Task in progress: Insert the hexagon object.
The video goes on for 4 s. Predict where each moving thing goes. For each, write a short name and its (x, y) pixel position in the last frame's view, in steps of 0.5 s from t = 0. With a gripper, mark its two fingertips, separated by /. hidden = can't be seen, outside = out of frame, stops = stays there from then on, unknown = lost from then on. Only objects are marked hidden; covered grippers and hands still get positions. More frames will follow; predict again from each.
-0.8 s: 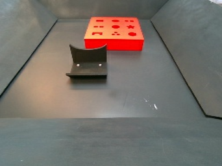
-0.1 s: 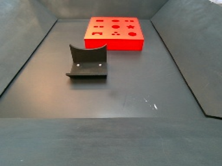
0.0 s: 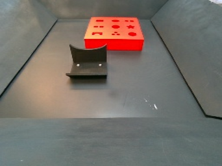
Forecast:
brown hexagonal peg: hidden (113, 4) (123, 9) (131, 14) (136, 17) (136, 20) (136, 22) (134, 25) (133, 31)
robot gripper: outside outside outside (128, 8)/(137, 11) (132, 11)/(141, 14) (132, 15)/(141, 18) (132, 16)/(141, 20) (131, 21)/(139, 24) (129, 28)/(137, 31)

